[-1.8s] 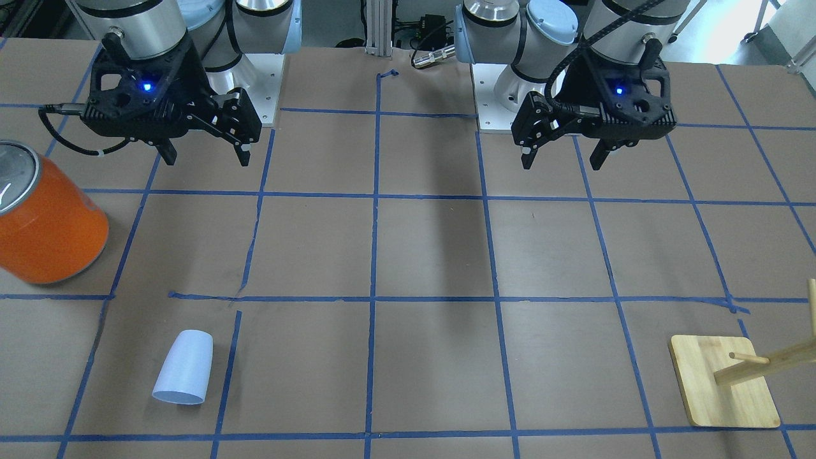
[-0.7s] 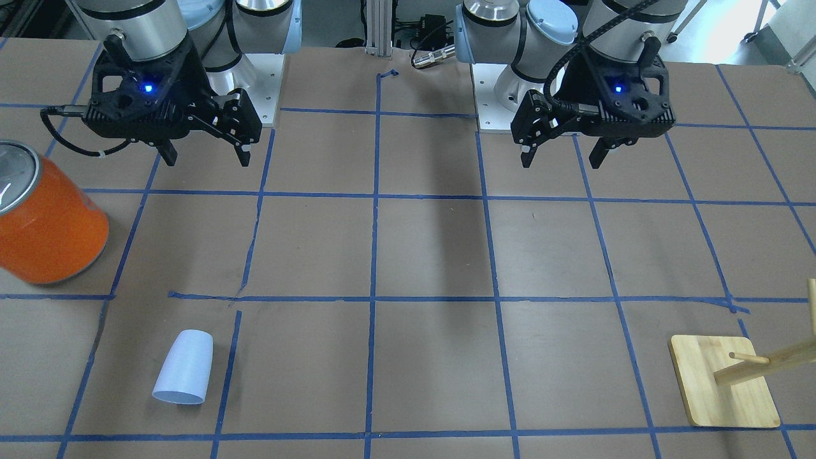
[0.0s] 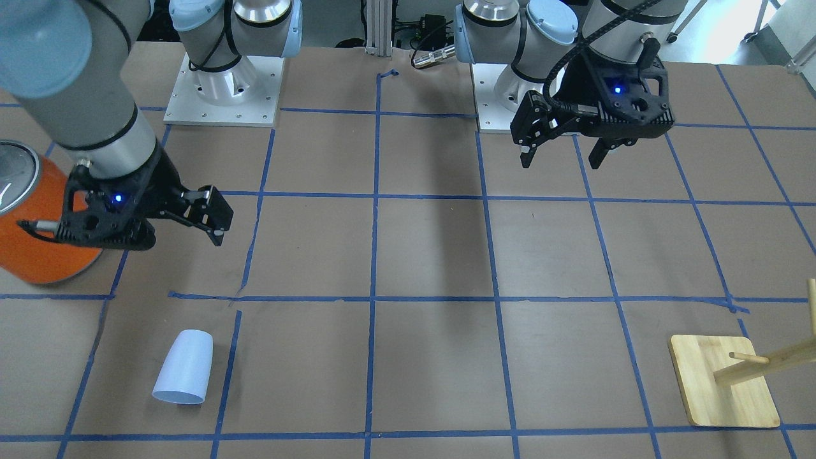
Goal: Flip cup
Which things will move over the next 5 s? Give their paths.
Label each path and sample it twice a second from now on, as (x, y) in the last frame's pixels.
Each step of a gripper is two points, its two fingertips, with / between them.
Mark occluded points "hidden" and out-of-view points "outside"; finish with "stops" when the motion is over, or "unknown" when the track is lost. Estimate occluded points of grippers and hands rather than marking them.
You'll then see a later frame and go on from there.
light blue cup: (184, 367) (184, 367) (184, 367) (209, 365) (258, 362) (316, 348) (395, 313) (403, 312) stops
robot's right gripper: (217, 243)/(153, 239) (193, 336)/(136, 333) (209, 367)/(157, 365) (217, 373)/(170, 371) (224, 372)/(180, 373) (353, 327)/(312, 348) (411, 295)/(396, 331) (407, 289)/(412, 323) (403, 287)/(410, 329) (388, 254)/(392, 298) (292, 173)/(272, 221)

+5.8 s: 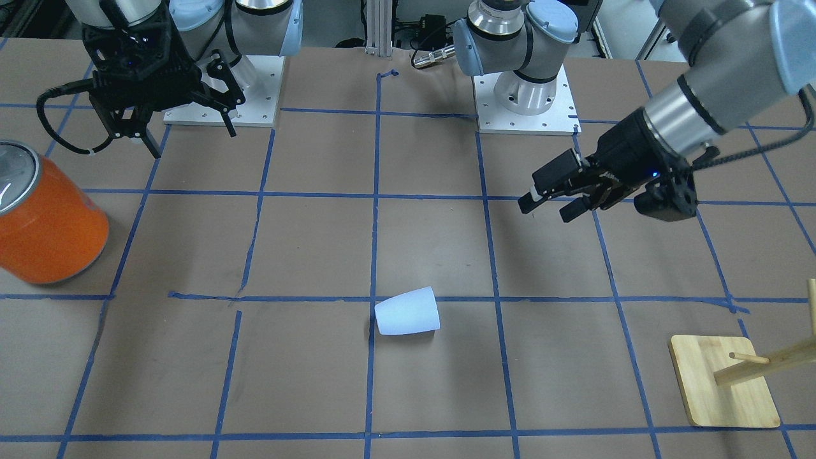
light blue cup: (408, 312) (408, 312) (408, 312) (408, 312) (408, 312) (408, 312) (406, 312) (399, 320) (460, 336) (534, 354) (567, 362)
robot's left gripper: (558, 218)/(520, 210) (500, 263)/(477, 256) (463, 282)/(441, 278) (441, 302)/(418, 295) (432, 309)/(411, 304) (426, 314)/(406, 312) (414, 317)/(409, 317) (402, 325)/(400, 326) (439, 349)/(437, 350) (523, 360)/(519, 360) (564, 366)/(561, 366)
robot's right gripper: (230, 135)/(162, 154) (224, 136)/(156, 134) stops

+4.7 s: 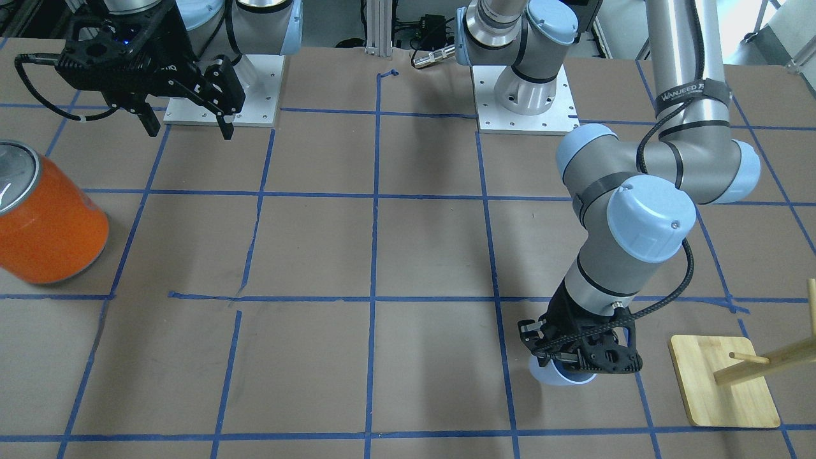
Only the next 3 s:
light blue cup: (561, 361) (570, 363) (580, 364) stops
robot's left gripper: (544, 362)/(540, 362) (569, 372)/(566, 371) (563, 369)/(559, 368) (578, 367)/(554, 364) (613, 325)/(552, 318) (627, 204)/(559, 197) (626, 150)/(557, 143)

